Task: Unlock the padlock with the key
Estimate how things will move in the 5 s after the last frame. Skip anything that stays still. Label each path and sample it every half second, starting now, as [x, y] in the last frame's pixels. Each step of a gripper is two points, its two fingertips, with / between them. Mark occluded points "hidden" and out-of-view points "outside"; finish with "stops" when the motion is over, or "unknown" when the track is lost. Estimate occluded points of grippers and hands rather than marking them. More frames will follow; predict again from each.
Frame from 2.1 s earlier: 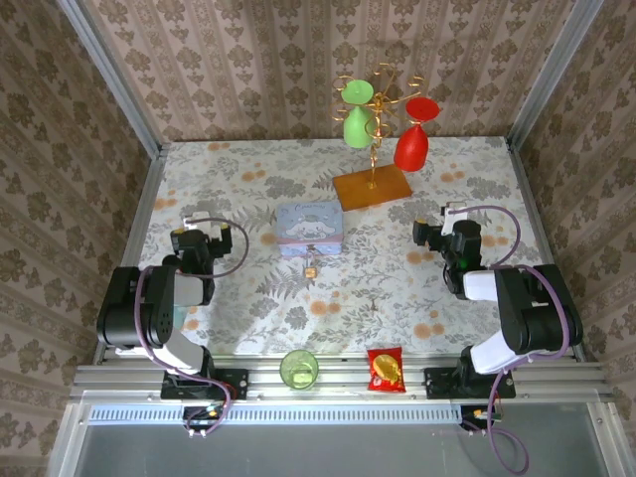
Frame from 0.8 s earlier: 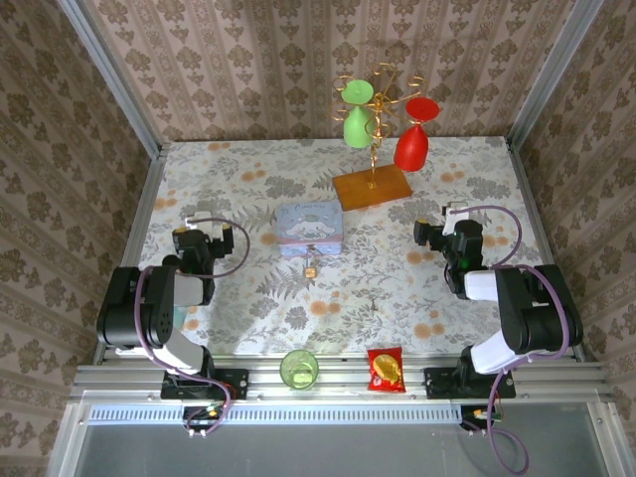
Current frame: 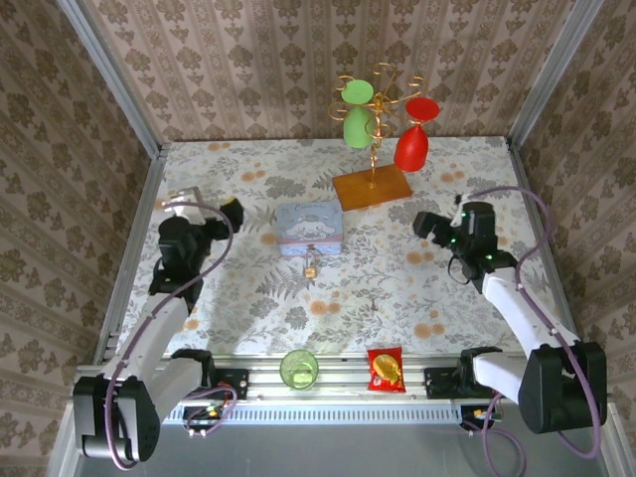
small key: [373, 306] [373, 306] hidden hidden hidden hidden [363, 283] hidden hidden [341, 261] [340, 261]
robot's left gripper: [200, 205]/[233, 199] [280, 242]/[307, 244] [294, 269]/[321, 272] [294, 271]/[321, 273] [295, 272]/[322, 274] [306, 273]/[332, 275] [336, 270]/[355, 272] [352, 276]/[364, 276] [365, 275]/[366, 275] [349, 252]/[349, 252] [341, 242]/[341, 242]
robot's right gripper: [420, 218]/[452, 227] [368, 283]/[395, 280] [367, 306]/[381, 303] [368, 308]/[377, 306] [372, 308]/[375, 307] [373, 301]/[374, 300] [367, 288]/[367, 288] [360, 295]/[360, 295] [361, 292]/[362, 292] [362, 275]/[385, 260] [350, 263]/[355, 254]

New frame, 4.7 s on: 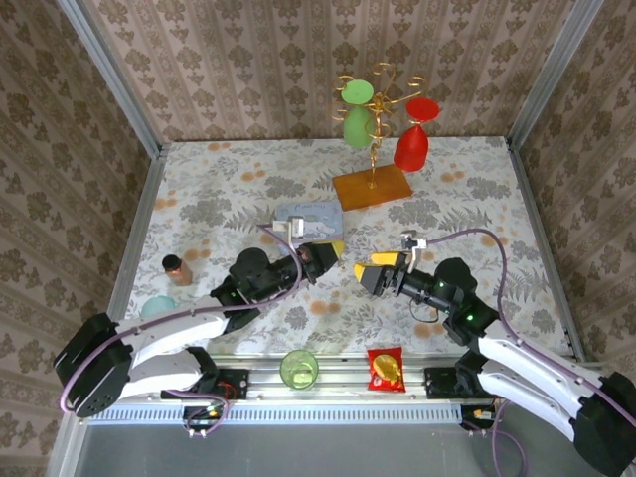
small key: [341, 261] [339, 260] [340, 259] hidden hidden [337, 259] [352, 270] [353, 286] [351, 287] [349, 286] [346, 285]
robot's left gripper: [343, 244]/[343, 244] [340, 241]/[341, 241] [342, 242]/[342, 242] [343, 243]/[343, 243] [341, 240]/[342, 240] [343, 239]/[343, 239] [301, 226]/[325, 231] [286, 266]/[308, 265] [305, 264]/[324, 264] [313, 264]/[322, 264] [318, 264]/[324, 264]
robot's right gripper: [356, 266]/[371, 257] [349, 263]/[351, 255] [339, 265]/[343, 257] [336, 262]/[337, 258] [337, 263]/[338, 261] [339, 263]/[339, 263] [353, 272]/[353, 272] [359, 289]/[359, 289] [355, 288]/[355, 288] [353, 288]/[354, 288] [350, 287]/[350, 287]

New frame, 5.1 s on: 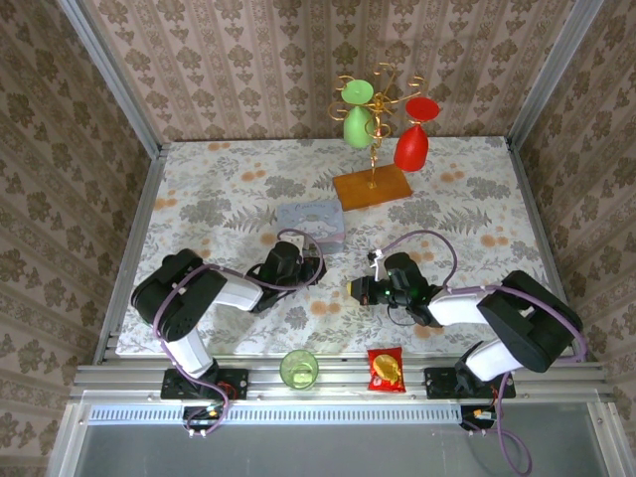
small key: [345, 285] [329, 286] [328, 279] [329, 276] [330, 274] [331, 273] [332, 269] stops
robot's left gripper: [319, 263]/[324, 263] [320, 263]/[322, 262] [322, 260]/[324, 259] [323, 260]/[324, 259] [323, 261]/[324, 260] [325, 260]/[326, 259] [325, 259]/[326, 258] [328, 256]/[329, 255] stops
robot's right gripper: [349, 287]/[349, 287] [334, 289]/[334, 289] [332, 284]/[332, 284] [335, 278]/[335, 278] [336, 279]/[336, 279] [335, 279]/[335, 279] [336, 276]/[336, 276] [335, 269]/[335, 269] [336, 273]/[336, 274] stops

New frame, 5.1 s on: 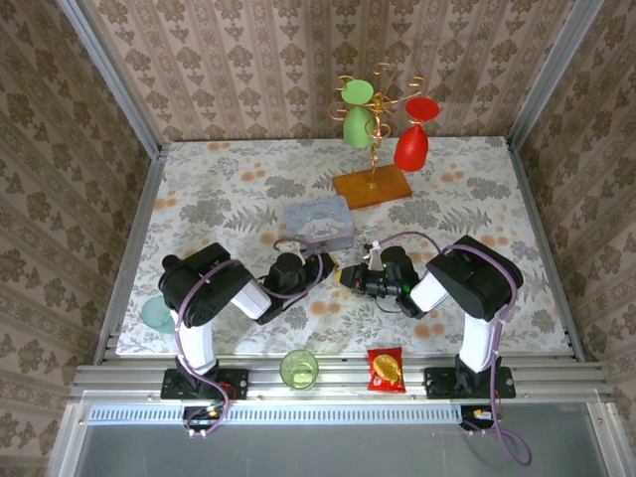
small key: [336, 268] [337, 270] hidden hidden hidden hidden hidden hidden hidden hidden [344, 290]
brass padlock: [330, 257] [331, 258] [332, 258] [328, 255] [334, 260] [336, 261] hidden [340, 272] stops
light blue tin box: [319, 225] [320, 224] [321, 224] [319, 224] [324, 226] [326, 227] [324, 227] [329, 231] stops
robot's right gripper: [336, 276]/[336, 276] [336, 278]/[336, 278] [339, 265]/[349, 264] [327, 275]/[336, 271] [337, 278]/[347, 274] [334, 281]/[340, 278] [334, 279]/[341, 274] [337, 285]/[340, 283] [334, 292]/[335, 292] [335, 292]/[341, 291] [349, 284]/[360, 283]

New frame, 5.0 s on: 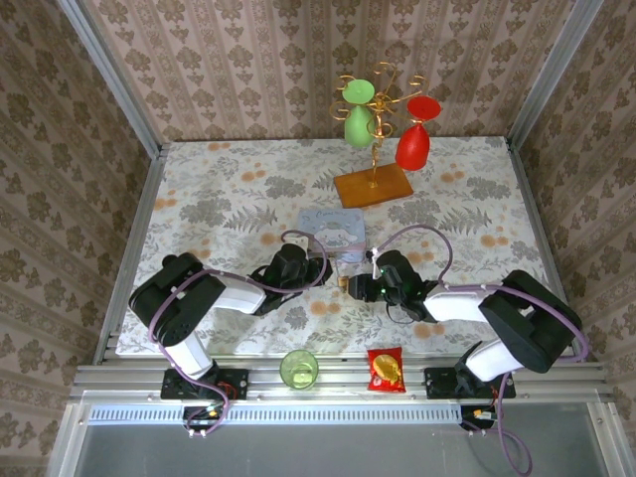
small key: [344, 290] hidden hidden hidden hidden [334, 290] [341, 279] [345, 271] [347, 265] [350, 260] [353, 256]
brass padlock: [341, 276] [337, 273] [335, 270] [337, 270] [339, 273] [337, 278] [341, 270] [343, 264] [344, 259] [345, 254] [345, 251]
robot's left gripper: [328, 265]/[331, 264] [320, 257]/[327, 256] [302, 263]/[310, 262] [302, 263]/[311, 263] [321, 233]/[331, 236] [319, 236]/[330, 241] stops
robot's right gripper: [350, 283]/[360, 283] [339, 261]/[350, 259] [337, 273]/[346, 270] [339, 271]/[341, 270] [342, 272]/[342, 272] [340, 269]/[340, 269] [346, 261]/[346, 261] [348, 256]/[348, 257] [351, 251]/[351, 251] [350, 247]/[350, 247] [357, 241]/[357, 241]

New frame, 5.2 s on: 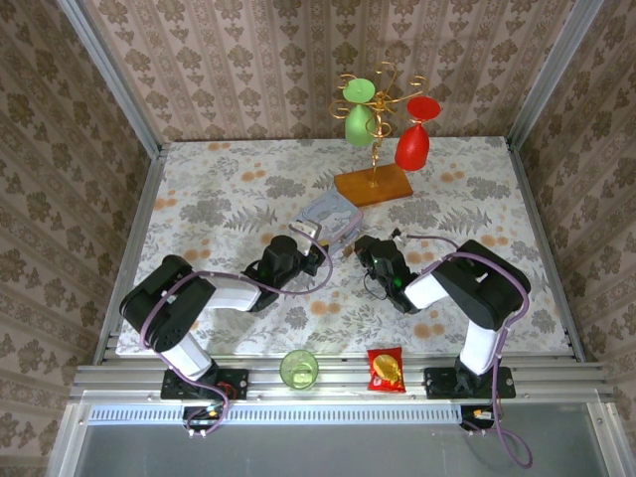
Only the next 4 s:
robot's left gripper: [315, 238]/[324, 243] [311, 237]/[321, 242] [311, 237]/[321, 242] [311, 237]/[321, 241] [311, 236]/[321, 240] [311, 235]/[320, 239] [311, 235]/[320, 239] [303, 228]/[314, 232] [293, 222]/[306, 225]
robot's right gripper: [360, 238]/[361, 238] [367, 242]/[368, 244] [353, 240]/[358, 245] [340, 256]/[355, 254] [338, 261]/[354, 256] [340, 254]/[347, 251] [350, 248]/[356, 248] [367, 241]/[382, 242] [366, 238]/[378, 241]

